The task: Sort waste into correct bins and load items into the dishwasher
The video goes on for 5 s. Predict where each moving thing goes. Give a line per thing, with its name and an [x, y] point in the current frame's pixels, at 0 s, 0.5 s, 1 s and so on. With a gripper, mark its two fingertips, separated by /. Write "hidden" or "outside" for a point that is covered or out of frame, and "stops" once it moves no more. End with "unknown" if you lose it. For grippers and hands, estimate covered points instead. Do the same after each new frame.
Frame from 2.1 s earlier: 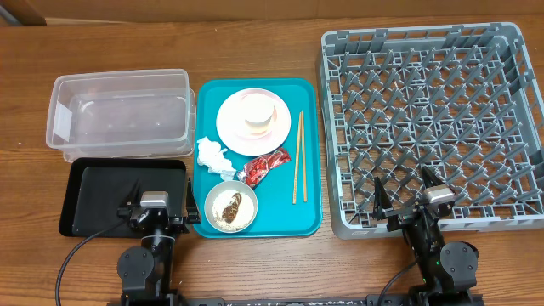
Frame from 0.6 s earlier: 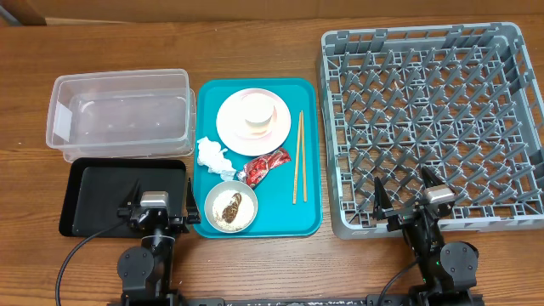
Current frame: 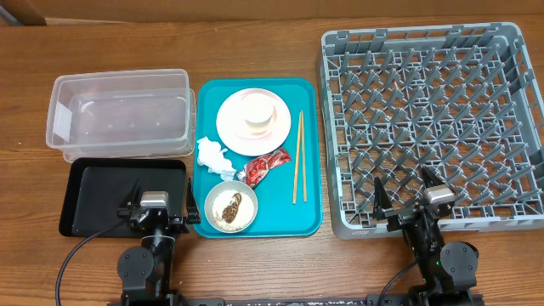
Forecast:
robot's left gripper: [141, 180]/[188, 179] [133, 180]/[181, 177] [138, 168]/[187, 171] [125, 187]/[178, 186] [153, 182]/[195, 170] [200, 185]/[200, 185] [233, 198]/[245, 198] [248, 206]/[263, 208] [248, 208]/[262, 210] [246, 212]/[260, 213] [250, 211]/[261, 212]

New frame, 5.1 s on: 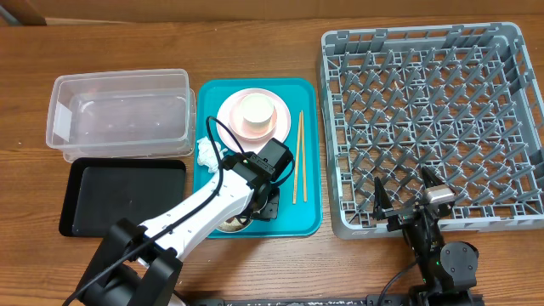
small grey-white bowl: [231, 207] [230, 207] [226, 208] [218, 186] [170, 176] [130, 173] [110, 179] [103, 177] [135, 164] [140, 167] [146, 170]
brown food scrap: [231, 207] [230, 208] [227, 209] [218, 189] [168, 181] [128, 180] [105, 204] [86, 228] [85, 228] hidden hidden
white rice: [232, 211] [230, 211] [227, 212] [218, 191] [168, 183] [128, 181] [115, 199] [112, 213] [117, 209] stops
robot's left gripper: [251, 211]/[261, 212] [254, 211]/[255, 211] [251, 212]/[251, 212] [243, 190]/[243, 190] [185, 167]/[185, 167] [140, 163]/[140, 163] [113, 176]/[113, 176] [97, 178]/[97, 178] [127, 161]/[127, 161] [127, 161]/[127, 160] [133, 165]/[133, 165]

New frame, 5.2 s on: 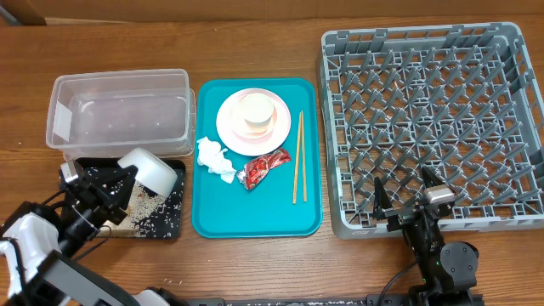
small grey-white bowl: [148, 172] [137, 178] [157, 174] [184, 184] [210, 199] [228, 208] stops
robot's left gripper: [136, 168]/[136, 168] [136, 174]/[136, 174] [161, 169]/[161, 169] [246, 195]/[246, 195] [253, 214]/[253, 214] [250, 209]/[251, 209] [249, 208]/[253, 208] [239, 185]/[239, 185] [226, 165]/[226, 165] [241, 149]/[241, 149] [244, 151]/[244, 151]

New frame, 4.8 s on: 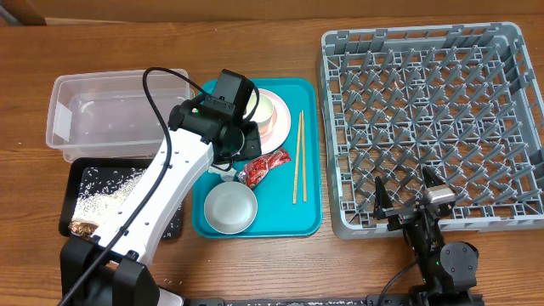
robot's left gripper: [245, 150]/[245, 150] [217, 157]/[236, 153] [210, 168]/[226, 161] [211, 168]/[228, 161] [212, 167]/[229, 159] [212, 167]/[230, 160] [221, 165]/[223, 165] [224, 128]/[224, 128] [176, 109]/[176, 109] [129, 122]/[129, 122] [126, 127]/[128, 127]

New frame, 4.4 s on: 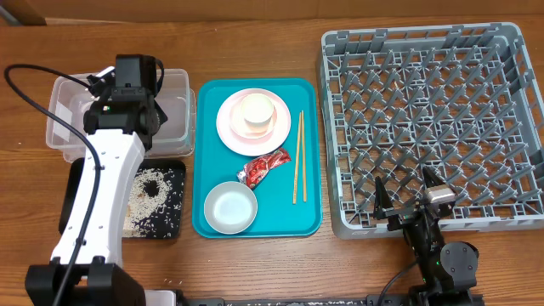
red foil wrapper: [264, 167] [264, 167] [264, 167] [264, 167] [264, 167] [264, 167] [264, 167] [264, 168] [264, 168] [266, 168] [265, 154]
robot's left gripper: [131, 121]/[131, 121] [132, 127]/[132, 127] [114, 130]/[130, 118] [140, 133]/[172, 118] [199, 138]/[232, 135] [235, 150]/[264, 152] [240, 160]/[270, 161] [246, 169]/[271, 170] [254, 169]/[262, 169] [258, 172]/[259, 172] [256, 155]/[256, 155]

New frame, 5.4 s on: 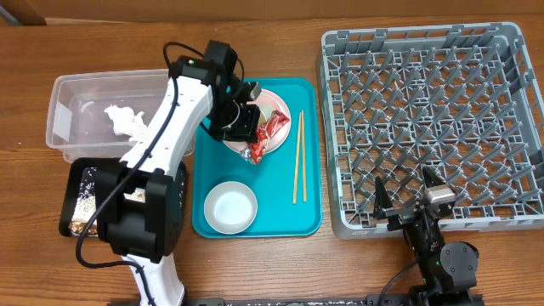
red foil wrapper: [265, 136] [228, 115] [163, 104] [161, 122] stops
white cup: [258, 116] [249, 115] [247, 114] [251, 117] [254, 120] [253, 119] [250, 118] [250, 116] [253, 118] [256, 119] [258, 118]
robot's left gripper: [255, 139]/[255, 139] [215, 118]/[215, 118] [159, 113]/[159, 113] [143, 121]/[152, 114] [141, 123]/[161, 108] [196, 112]/[203, 108] [246, 110]/[259, 106] [248, 108]/[263, 105] [245, 109]/[261, 103] [248, 117]/[263, 111] [248, 115]/[263, 109]

